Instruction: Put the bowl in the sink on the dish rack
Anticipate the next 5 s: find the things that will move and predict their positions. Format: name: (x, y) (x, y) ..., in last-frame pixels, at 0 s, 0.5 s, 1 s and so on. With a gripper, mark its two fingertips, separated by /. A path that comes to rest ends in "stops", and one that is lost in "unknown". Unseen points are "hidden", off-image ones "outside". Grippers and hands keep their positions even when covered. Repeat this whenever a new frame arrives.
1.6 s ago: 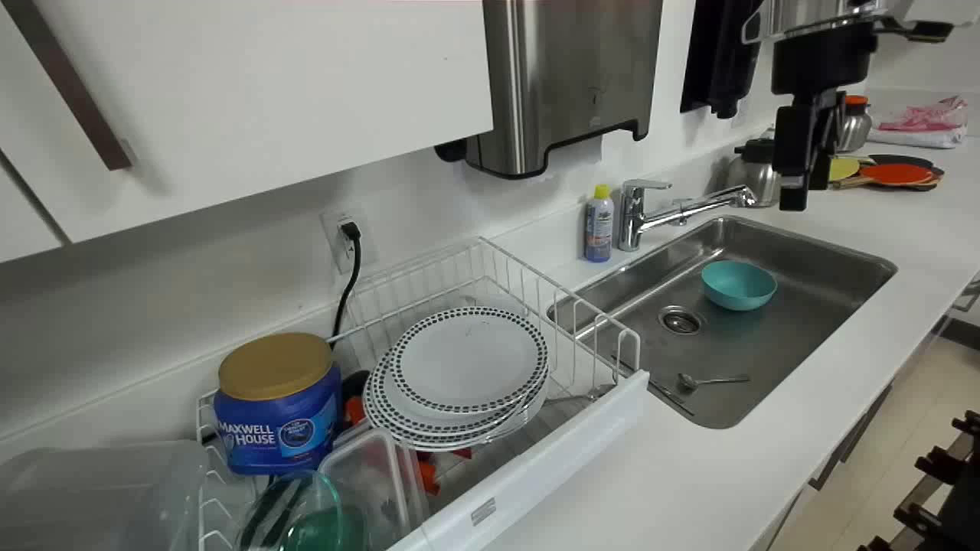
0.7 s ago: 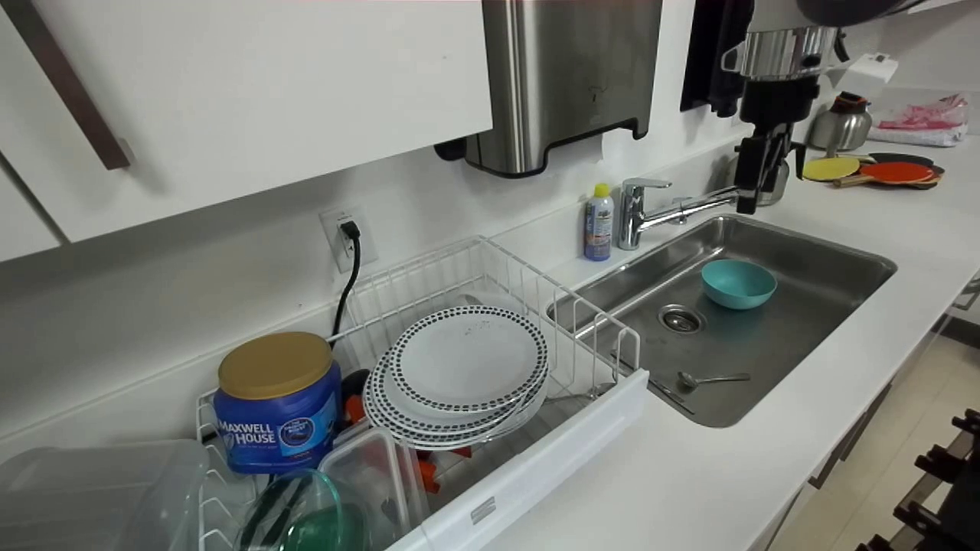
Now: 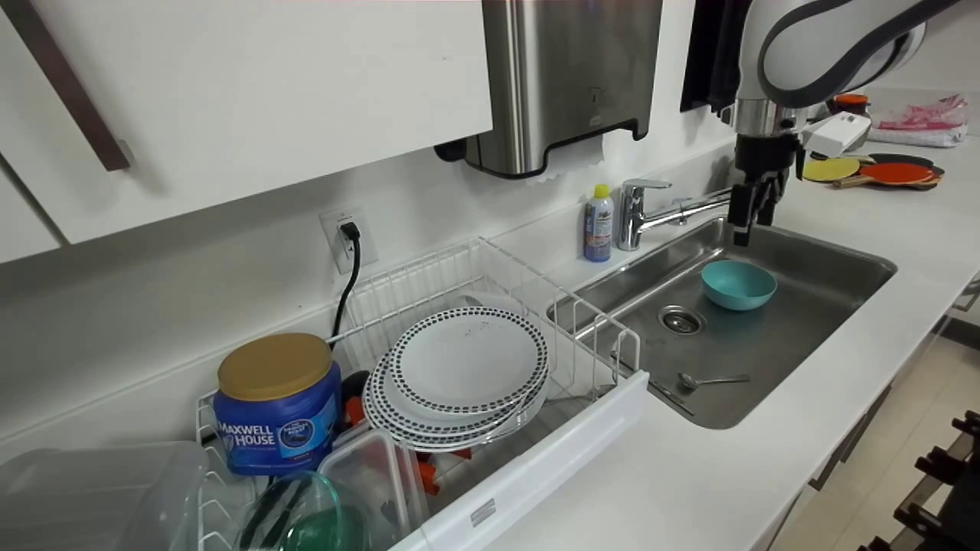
gripper: (761, 225)/(742, 244) (750, 234)/(726, 251) (738, 256)/(712, 271) (732, 273)/(701, 286) (735, 278)/(702, 291) (734, 284)/(701, 297) (733, 289)/(700, 301) (731, 287)/(698, 299) (727, 291)/(695, 302) (718, 300)/(704, 305) (712, 300)/(711, 301)

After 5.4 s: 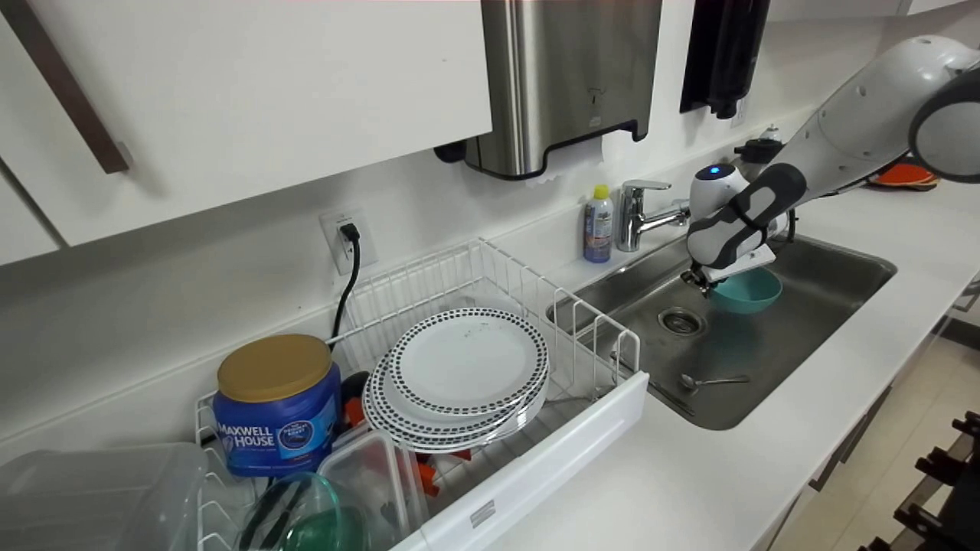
teal bowl: (743, 288) (743, 292) (755, 288) (755, 269) (733, 256) (710, 244) (686, 233) (649, 240) (613, 246) (577, 271) (526, 289)
gripper: (709, 293)/(707, 293) (708, 301)/(707, 302) (734, 300)/(733, 301) (753, 285)/(754, 287) (764, 281)/(765, 283) (738, 268)/(740, 270) (731, 252)/(733, 254) (690, 262)/(694, 264) (658, 277)/(662, 280) (643, 298)/(647, 300) (576, 318)/(580, 320)

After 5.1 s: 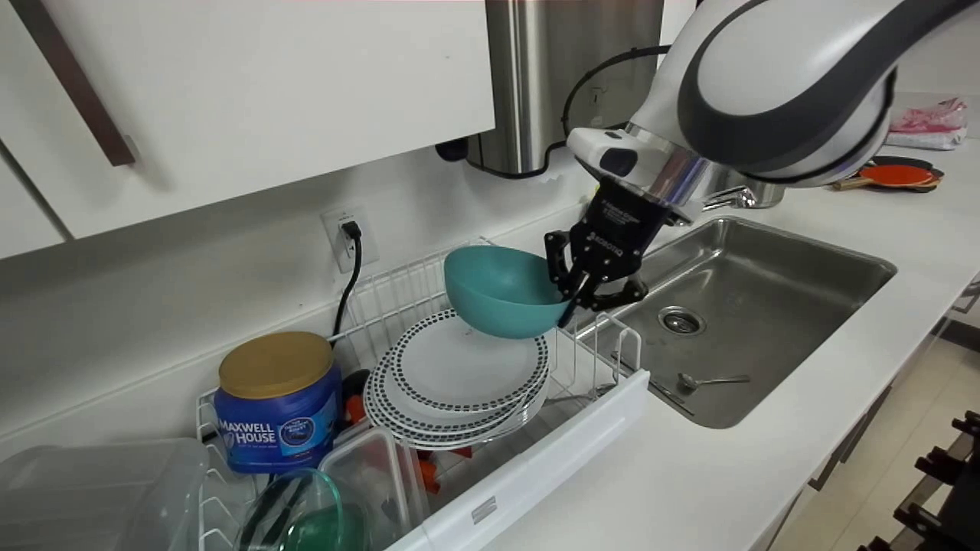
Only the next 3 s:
teal bowl: (508, 291) (476, 316) (464, 330) (455, 340) (447, 350) stops
gripper: (560, 320)/(563, 322) (525, 344)/(528, 346) (502, 360)/(505, 362) (492, 369)/(497, 372) (470, 330)/(506, 351) (511, 287)/(564, 320) (574, 251)/(629, 288)

